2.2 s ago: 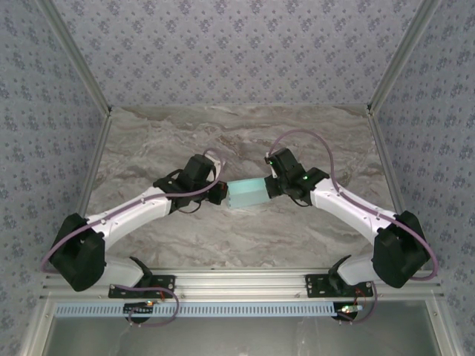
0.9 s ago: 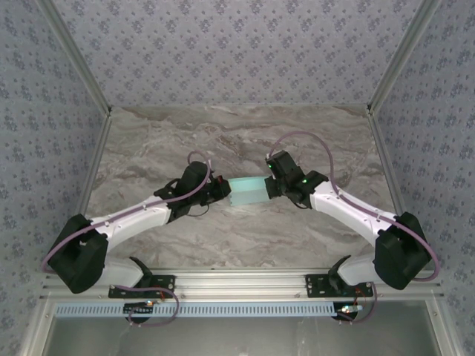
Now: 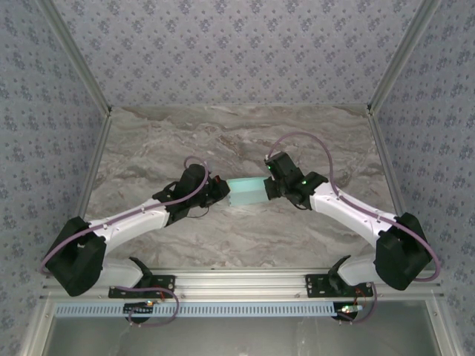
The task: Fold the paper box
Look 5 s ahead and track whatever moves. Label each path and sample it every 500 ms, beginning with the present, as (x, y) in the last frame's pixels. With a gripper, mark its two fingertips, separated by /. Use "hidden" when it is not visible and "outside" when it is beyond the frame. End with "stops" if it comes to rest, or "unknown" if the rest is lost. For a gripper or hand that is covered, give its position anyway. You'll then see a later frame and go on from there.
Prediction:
robot's left gripper: (228, 187)/(228, 187) (228, 187)/(228, 187) (225, 188)/(225, 188) (221, 190)/(224, 190) (213, 189)/(228, 190) (212, 183)/(228, 182) (216, 191)/(230, 189) stops
robot's right gripper: (273, 183)/(274, 182) (273, 183)/(273, 183) (272, 183)/(272, 183) (271, 185)/(271, 185) (271, 186)/(272, 185) (271, 186)/(271, 186) (272, 187)/(272, 187) (271, 191)/(278, 188) (271, 175)/(282, 173) (268, 181)/(278, 180) (269, 185)/(278, 184)

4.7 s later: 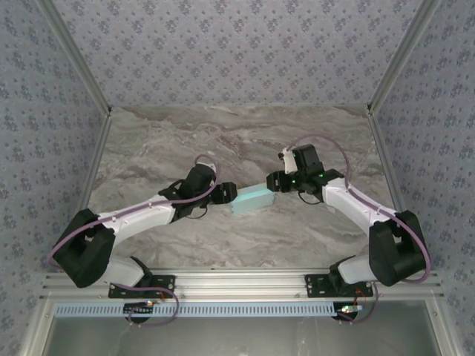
light teal paper box: (252, 198) (251, 198) (251, 199) (252, 200) (251, 198) (249, 196) (249, 196) (251, 195) (250, 195) (250, 191) (251, 188)
robot's left gripper: (220, 192)/(234, 190) (220, 193)/(235, 191) (216, 195)/(235, 193) (224, 200)/(235, 197) (228, 199)/(233, 196) (224, 190)/(229, 188) (226, 190)/(229, 189) (227, 189)/(231, 188) stops
robot's right gripper: (268, 183)/(278, 182) (269, 184)/(278, 184) (269, 184)/(278, 184) (269, 184)/(278, 184) (271, 187)/(278, 187) (268, 189)/(275, 189) (269, 187)/(275, 187) (269, 179)/(279, 179) (271, 191)/(280, 191) (271, 192)/(275, 192) (270, 185)/(274, 186)

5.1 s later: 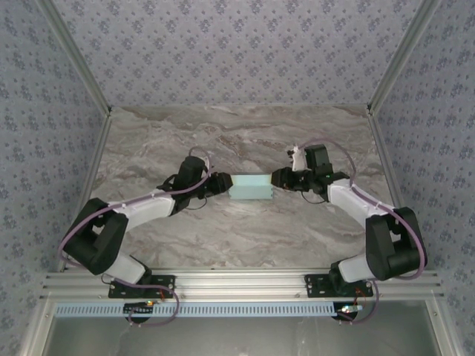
light teal paper box: (251, 187) (251, 171) (251, 174) (250, 178) stops
robot's left gripper: (227, 183)/(232, 181) (227, 170)/(232, 168) (227, 176)/(233, 174) (223, 193)/(231, 191) (201, 176)/(219, 178) (142, 168)/(171, 164) (125, 183)/(151, 177) (133, 174)/(158, 171) stops
robot's right gripper: (269, 179)/(274, 181) (268, 162)/(272, 163) (268, 173)/(273, 173) (269, 192)/(277, 191) (280, 168)/(302, 162) (315, 157)/(345, 156) (319, 180)/(345, 180) (318, 172)/(344, 173) stops

